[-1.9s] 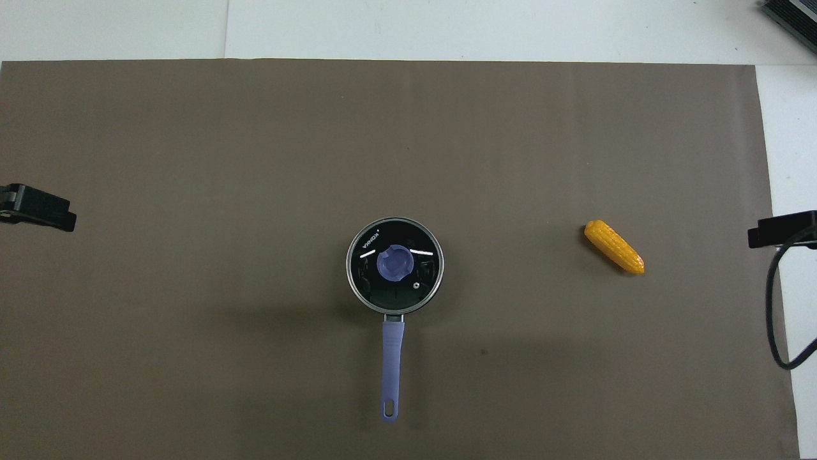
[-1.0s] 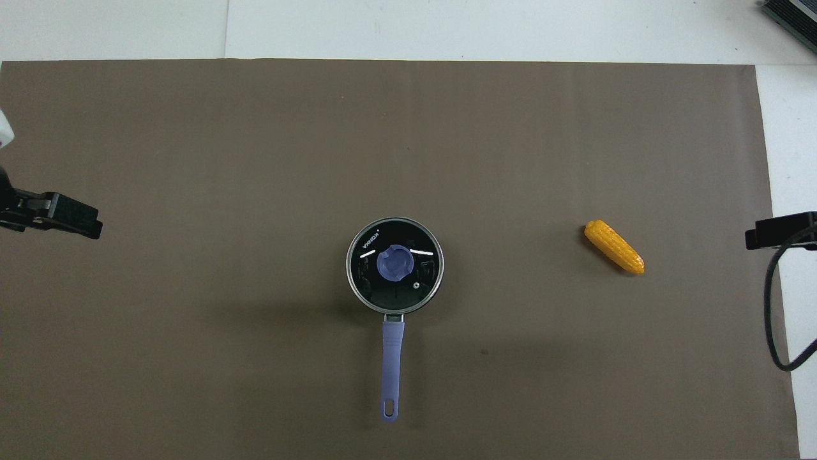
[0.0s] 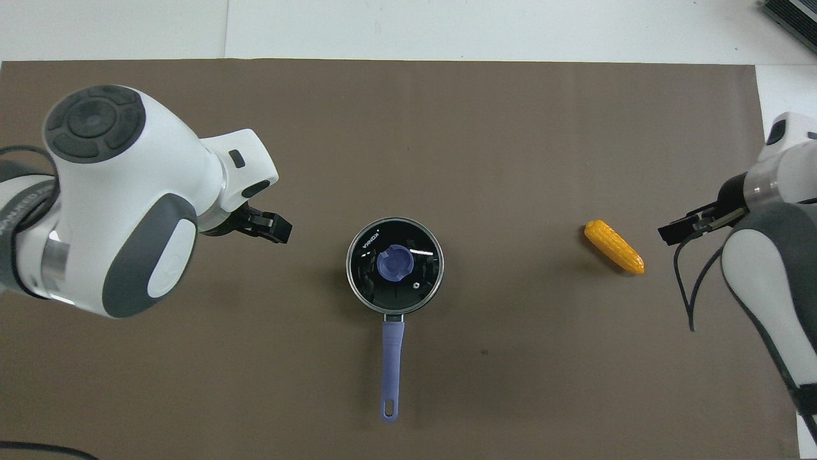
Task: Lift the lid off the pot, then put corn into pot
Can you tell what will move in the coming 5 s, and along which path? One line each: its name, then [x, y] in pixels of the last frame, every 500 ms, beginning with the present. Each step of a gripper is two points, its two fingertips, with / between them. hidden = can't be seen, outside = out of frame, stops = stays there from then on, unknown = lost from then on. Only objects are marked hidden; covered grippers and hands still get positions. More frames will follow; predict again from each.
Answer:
glass lid with blue knob: [394, 266] [394, 266] [394, 266] [394, 266] [394, 266] [394, 266] [394, 264] [376, 250] [333, 227] [223, 200] [136, 203]
yellow corn cob: [614, 247] [614, 247] [614, 247] [615, 247] [629, 233] [653, 226] [677, 238] [680, 241] [661, 242] [551, 262] [454, 266]
robot's left gripper: [271, 233]/[216, 219] [342, 240]/[291, 228] [424, 261]/[373, 255] [424, 261]/[374, 256] [421, 261]/[371, 256] [421, 259]/[370, 254] [414, 264]/[371, 260] [409, 258]/[375, 255] [345, 220]/[307, 218] [236, 198]/[197, 191] [134, 200]/[97, 189]
robot's right gripper: [717, 209]/[666, 232] [662, 203]/[632, 239] [626, 217]/[601, 252] [616, 231]/[603, 251] [627, 224]/[614, 236] [649, 217]/[633, 227] [680, 229]/[661, 239] [681, 232]/[663, 241] [671, 229]/[650, 237] [557, 254]/[535, 257] [455, 250]/[434, 253]

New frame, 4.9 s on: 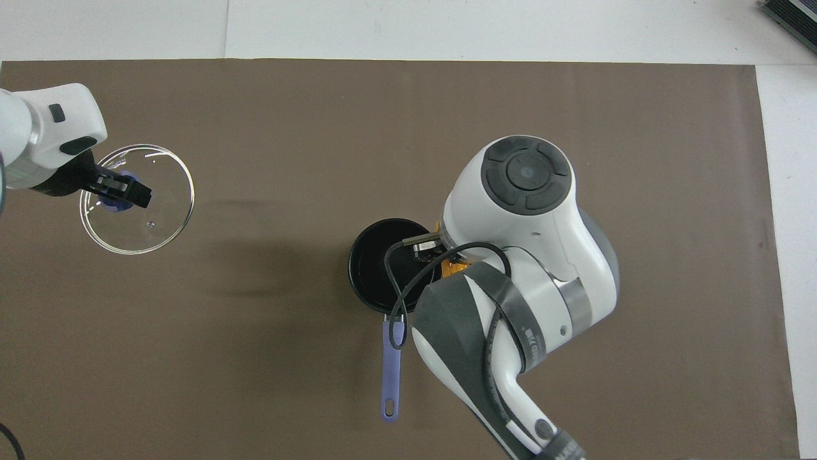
glass lid with blue knob: [137, 199] [130, 224] [136, 245] [146, 252] stops
yellow corn cob: [454, 266] hidden hidden hidden hidden [391, 267] stops
robot's left gripper: [145, 199]/[108, 187] [121, 224]/[87, 214] [140, 246]/[108, 238] [150, 253]/[120, 246] [152, 248]/[108, 236] [150, 207]/[100, 196] [140, 187]/[82, 185] [105, 205]/[38, 207] [85, 209]/[12, 211] stops
robot's right gripper: [465, 252]/[443, 255] [402, 261]/[384, 267] [399, 258]/[381, 264] [402, 262]/[384, 268] [403, 260]/[381, 267] [415, 252]/[375, 266] [518, 209]/[461, 216] [662, 192]/[596, 186] [763, 207]/[689, 193] outside/[752, 234] outside/[761, 243]

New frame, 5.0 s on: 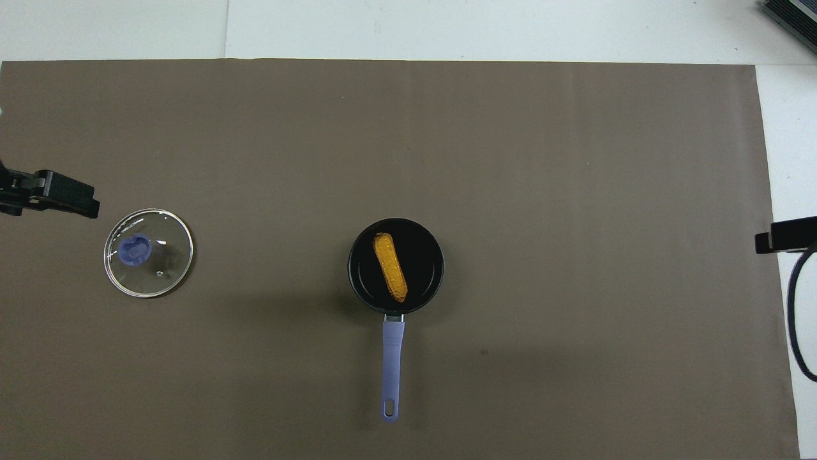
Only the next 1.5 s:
robot's left gripper: [88, 208]/[17, 207] [80, 213]/[7, 212] [70, 213]/outside [70, 213]/outside

